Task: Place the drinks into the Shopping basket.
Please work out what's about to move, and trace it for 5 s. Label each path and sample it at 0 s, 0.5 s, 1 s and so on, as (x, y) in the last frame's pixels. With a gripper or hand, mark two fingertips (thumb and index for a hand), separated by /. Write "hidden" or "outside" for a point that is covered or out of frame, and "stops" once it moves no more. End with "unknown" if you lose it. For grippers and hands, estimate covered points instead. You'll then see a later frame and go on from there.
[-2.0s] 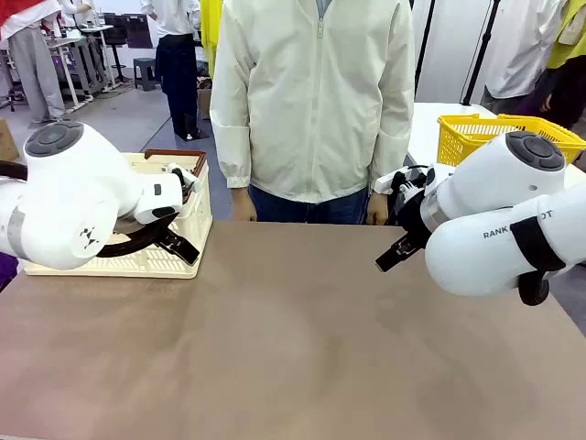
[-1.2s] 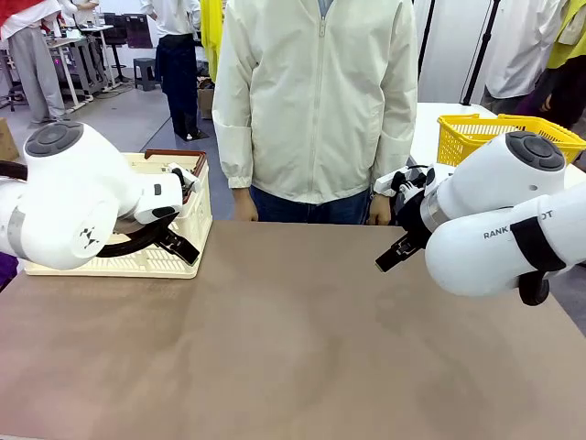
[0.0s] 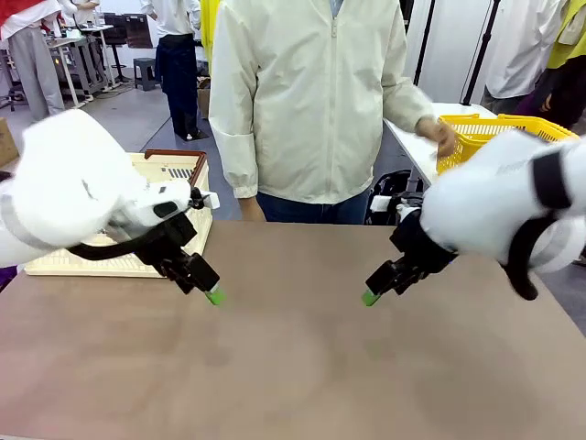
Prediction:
blue drink can: hidden hidden (503, 120) (451, 127) (418, 243) (407, 329) (407, 356) stops
hand on the left: (265, 226)/(258, 237) (271, 228)/(265, 240) (266, 227)/(259, 239) (263, 226)/(256, 237) (252, 221)/(246, 229) (251, 215)/(248, 223) (251, 216)/(249, 223) (243, 221)/(237, 230) (226, 221)/(220, 233) (219, 221)/(213, 232) (226, 224)/(220, 235)
hand on the right: (439, 147)/(443, 157) (508, 139)/(526, 128) (504, 111)/(519, 95) (447, 105)/(471, 110) (408, 219)/(430, 229) (391, 307)/(418, 325) (378, 302)/(415, 317) (364, 253)/(382, 263) (339, 223)/(345, 232) (337, 220)/(342, 230) (383, 187)/(387, 193)
robot's left gripper: (218, 300)/(193, 290) (150, 215)/(148, 234) outside/(1, 172) outside stops
robot's right gripper: (395, 290)/(366, 297) (436, 250)/(431, 229) (534, 235)/(551, 199) (542, 241)/(560, 205) (542, 239)/(561, 203) (543, 239)/(561, 203) (543, 239)/(561, 203) (516, 245)/(519, 214) (447, 228)/(413, 223) (455, 261)/(415, 261) (461, 313)/(403, 312)

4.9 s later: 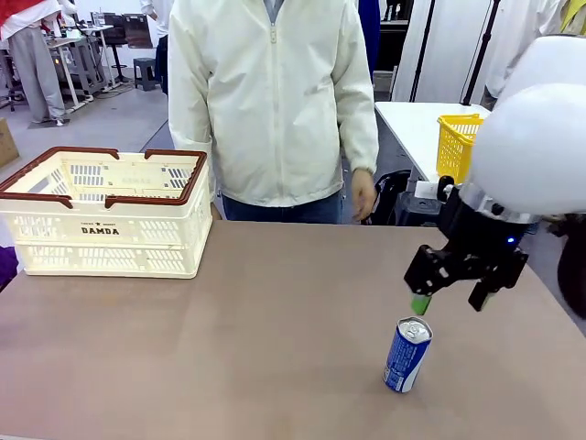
blue drink can: (407, 356) (407, 356) (408, 356) (408, 356) (409, 356) (424, 358) (447, 363) (422, 361) (323, 349) (341, 327) (307, 243)
green drink can: hidden hidden hidden hidden (410, 154) hidden hidden hidden (505, 289) stops
hand on the left: (222, 223)/(215, 234) (245, 228)/(237, 239) (261, 226)/(253, 237) (258, 224)/(252, 234) (256, 222)/(250, 232) (254, 220)/(248, 229) (251, 219)/(245, 227) (247, 218)/(240, 226) (238, 219)/(232, 228) (225, 219)/(219, 230) (218, 218)/(212, 229)
hand on the right: (355, 210)/(356, 220) (465, 120)/(479, 114) outside outside (402, 143)/(428, 129) (426, 179)/(451, 170) (465, 238)/(489, 237) (489, 274)/(512, 277) outside (331, 222)/(337, 231) (333, 223)/(340, 232)
robot's right gripper: (470, 311)/(414, 311) (460, 325)/(400, 326) (456, 362)/(398, 365) (437, 349)/(384, 349) (434, 347)/(391, 348) (426, 343)/(394, 345) (516, 329)/(478, 327) (365, 360)/(330, 380) (300, 323)/(269, 339) (380, 316)/(349, 322) (318, 226)/(291, 240)

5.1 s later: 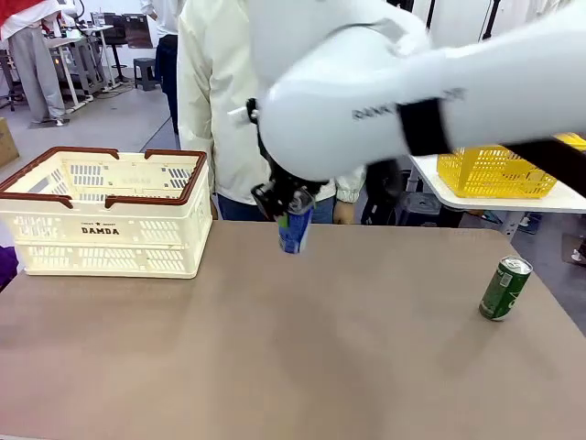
blue drink can: (296, 224) (274, 249) (251, 275) (238, 291) stops
blue drink can: hidden hidden hidden (519, 160) (519, 160) (516, 136) (447, 141) (362, 155) (316, 167) (318, 203) (329, 262)
hand on the left: (217, 218)/(211, 229) outside outside outside (275, 226)/(267, 237) (269, 223)/(262, 235) (287, 196)/(281, 211) (311, 163)/(307, 182) (312, 158)/(313, 178) (318, 192)/(314, 215) (338, 251)/(317, 270)
hand on the right: (334, 223)/(341, 232) outside outside (507, 137)/(525, 137) (508, 141)/(530, 140) (512, 124)/(530, 116) (447, 127)/(462, 126) (364, 136)/(376, 145) (328, 145)/(331, 171) (359, 197)/(364, 212) (376, 220)/(381, 226)
robot's left gripper: outside outside outside outside outside outside outside outside (128, 172)/(113, 206) (250, 221)/(211, 226) (234, 233)/(192, 234)
robot's right gripper: (308, 209)/(283, 224) (248, 259)/(225, 272) (250, 269)/(226, 282) (259, 249)/(220, 268) (367, 251)/(323, 248) (545, 302)/(552, 256) (580, 277)/outside (570, 280)/outside stops

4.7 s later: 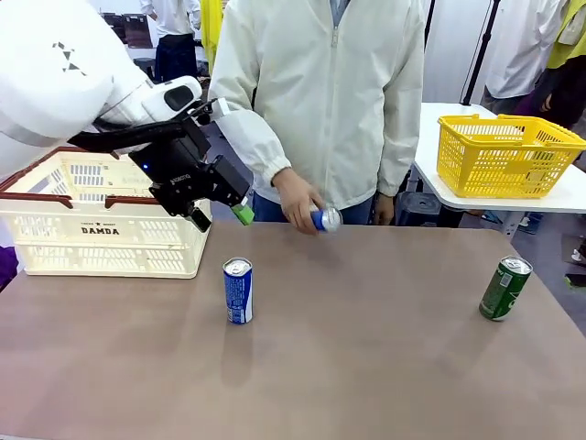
blue drink can: (321, 220) (333, 290) (345, 360) (347, 361) stops
hand on the left: (323, 207)/(315, 232) (347, 280)/(318, 295) (371, 353)/(321, 357) (376, 352)/(314, 363) (379, 351)/(311, 364) (369, 340)/(306, 353) (314, 294)/(272, 306) (258, 248)/(239, 259) (224, 220)/(218, 231) (231, 220)/(225, 231) (270, 222)/(263, 233)
hand on the right: (375, 223)/(382, 229) (376, 219)/(380, 225) (376, 214)/(378, 220) (377, 214)/(379, 221) (378, 214)/(379, 221) (375, 215)/(377, 223) (359, 218)/(362, 226) (342, 220)/(348, 229) (336, 222)/(342, 231) (348, 222)/(355, 232) (377, 225)/(383, 236)
robot's left gripper: (246, 221)/(207, 226) (212, 220)/(170, 226) outside outside (73, 195)/(40, 221) outside outside (224, 249)/(179, 256) (250, 243)/(203, 247) (266, 232)/(218, 238) (255, 274)/(209, 275)

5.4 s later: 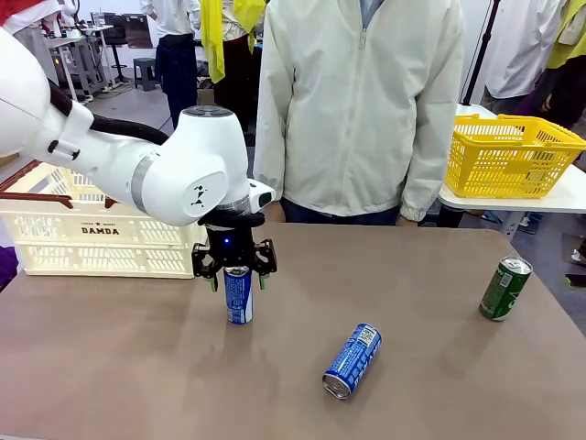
blue drink can: (238, 291) (240, 293) (236, 272) (183, 188) (115, 121) (115, 152) (120, 168) (134, 217) (140, 229) hidden hidden
hand on the left: (285, 223)/(277, 234) (274, 223)/(266, 234) outside outside (258, 224)/(251, 235) stops
hand on the right: (396, 232)/(402, 243) (383, 231)/(389, 242) (371, 228)/(377, 239) stops
robot's left gripper: (262, 287)/(218, 288) (258, 291)/(227, 291) (256, 288)/(228, 287) (197, 158)/(165, 160) (126, 134)/(98, 140) (131, 146)/(103, 152) (138, 170)/(112, 174) (144, 209)/(119, 213) (148, 201)/(112, 206) (135, 164)/(94, 178) (63, 129)/(43, 170)

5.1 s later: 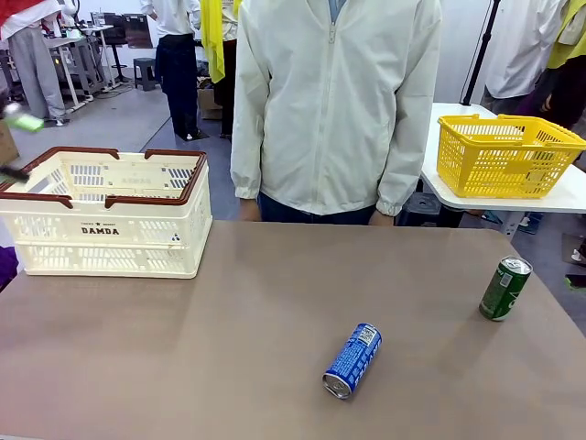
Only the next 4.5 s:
hand on the right: (370, 227)/(376, 238) (370, 227)/(376, 238) (370, 227)/(376, 238) (369, 227)/(375, 238) (367, 226)/(374, 237) (367, 225)/(374, 236) (368, 224)/(375, 235) (433, 196)/(444, 199) (497, 168)/(513, 163) (537, 130)/(557, 116)
robot's left gripper: (34, 136)/(26, 180) (12, 207)/(18, 248) outside/(7, 234) stops
robot's right gripper: (573, 281)/outside (573, 281)/outside (573, 281)/outside (568, 294)/(577, 245) outside/(554, 252) outside/(553, 255) (565, 260)/(522, 253) (534, 267)/(494, 261) (520, 281)/(481, 276) (518, 284)/(494, 282)

